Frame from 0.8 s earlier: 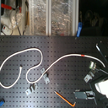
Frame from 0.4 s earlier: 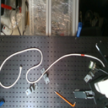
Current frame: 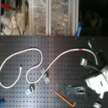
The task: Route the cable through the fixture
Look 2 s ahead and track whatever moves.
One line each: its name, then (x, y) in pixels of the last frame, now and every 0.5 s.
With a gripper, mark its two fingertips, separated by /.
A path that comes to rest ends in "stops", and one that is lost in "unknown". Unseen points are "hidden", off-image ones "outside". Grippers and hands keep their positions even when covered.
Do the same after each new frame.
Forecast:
robot's right gripper: (95, 39)/(96, 39) (90, 39)/(91, 38) (86, 40)/(87, 39) (86, 41)/(87, 41) (86, 41)/(87, 41)

